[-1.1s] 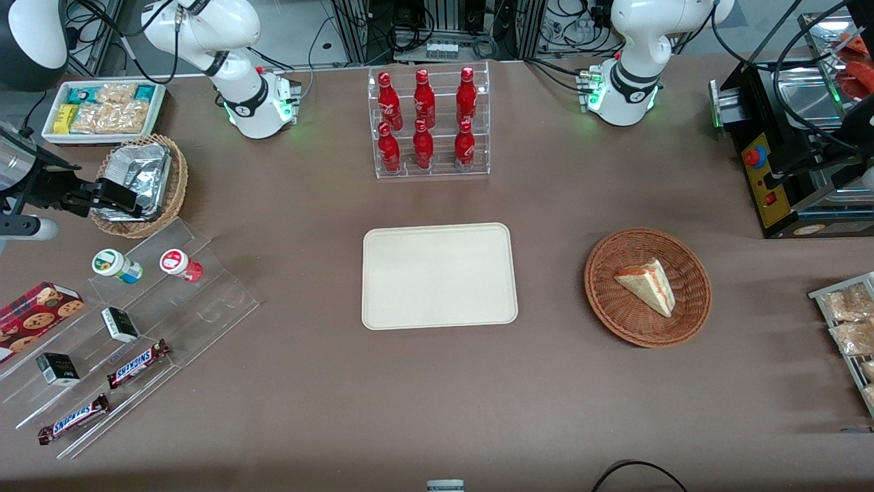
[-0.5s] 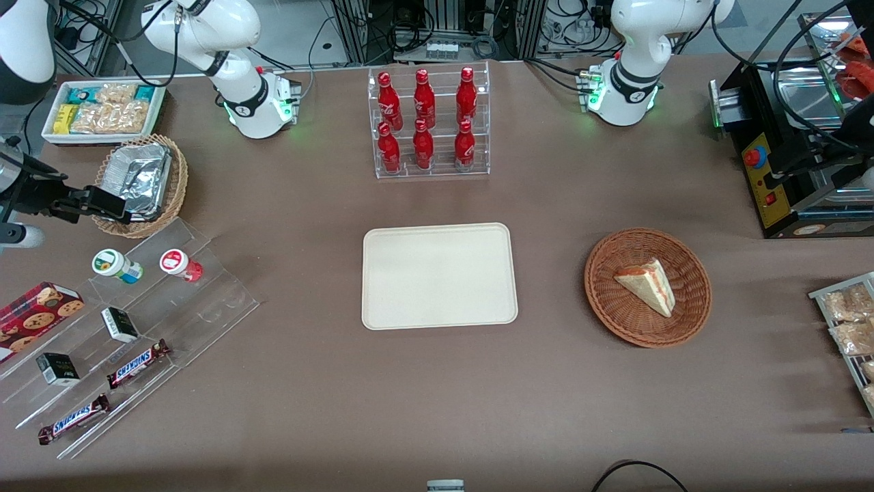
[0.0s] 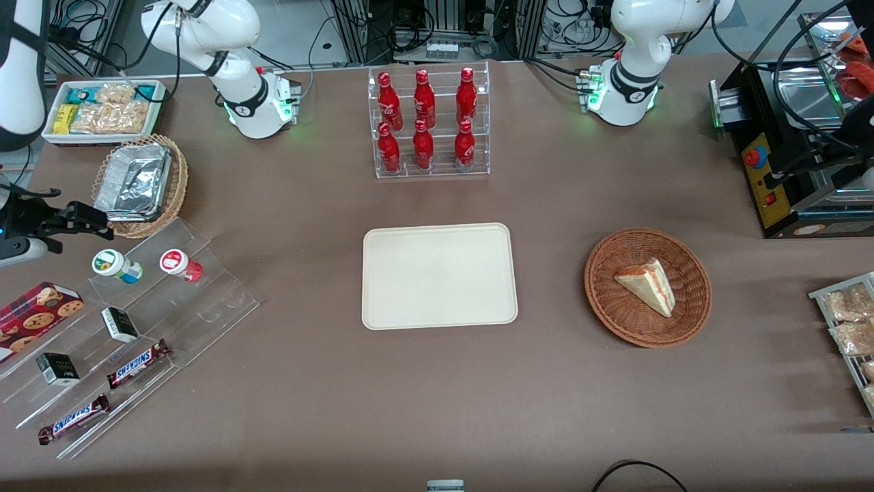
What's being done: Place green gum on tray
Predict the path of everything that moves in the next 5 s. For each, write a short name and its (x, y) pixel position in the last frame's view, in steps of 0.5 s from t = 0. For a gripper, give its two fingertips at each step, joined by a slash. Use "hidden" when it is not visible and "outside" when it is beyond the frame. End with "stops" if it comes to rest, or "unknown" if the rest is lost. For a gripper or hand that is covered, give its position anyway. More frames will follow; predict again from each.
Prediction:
green gum bottle with white lid: (116, 265) (116, 265) (116, 265) (116, 265) (116, 265) (116, 265) (125, 263) (174, 254) hidden hidden hidden
gripper: (65, 248)/(113, 236) (69, 267)/(113, 246) (79, 271)/(120, 250) (84, 273)/(125, 252) (89, 276)/(129, 256) (101, 274)/(125, 261) (97, 272)/(122, 257) (149, 260)/(176, 245) (264, 237)/(293, 227) (369, 237)/(396, 234) (414, 249)/(438, 248)

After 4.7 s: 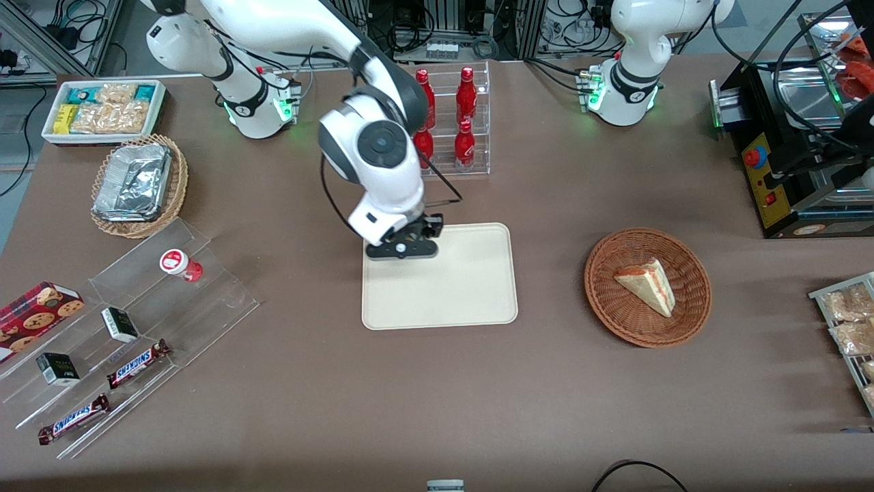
gripper: (398, 242)/(424, 240) (419, 253)/(442, 253) (423, 259)/(445, 259) (424, 262)/(446, 262) (418, 264)/(453, 265) (393, 264)/(433, 266) (289, 232)/(334, 233) (175, 216)/(222, 215) (109, 210)/(156, 211) (84, 209)/(130, 208) (71, 210)/(120, 209)

